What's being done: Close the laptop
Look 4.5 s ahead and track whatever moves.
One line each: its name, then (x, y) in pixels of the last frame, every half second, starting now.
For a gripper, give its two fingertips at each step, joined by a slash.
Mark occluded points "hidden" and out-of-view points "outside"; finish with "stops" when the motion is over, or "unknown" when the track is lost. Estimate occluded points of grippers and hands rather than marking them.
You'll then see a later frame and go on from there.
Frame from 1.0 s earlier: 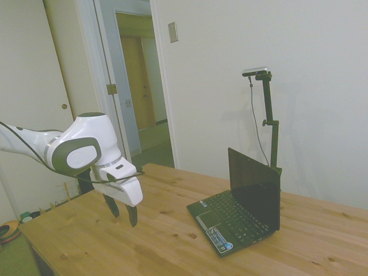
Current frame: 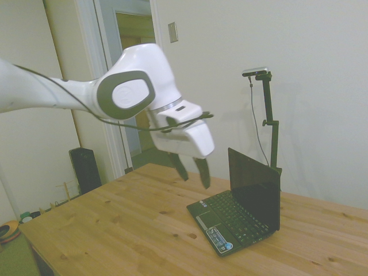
black laptop: (239, 206) (239, 206) (239, 206) (239, 206) (239, 206) (239, 206) (238, 206) (235, 209) (232, 215) (231, 217)
gripper: (214, 182)/(194, 176) (278, 166)/(253, 161) (304, 158)/(278, 154) (297, 157)/(273, 155) (289, 158)/(268, 155) (277, 156)/(268, 155) (263, 157)/(262, 157) (231, 161)/(231, 161) (209, 168)/(209, 168) (215, 183)/(215, 183)

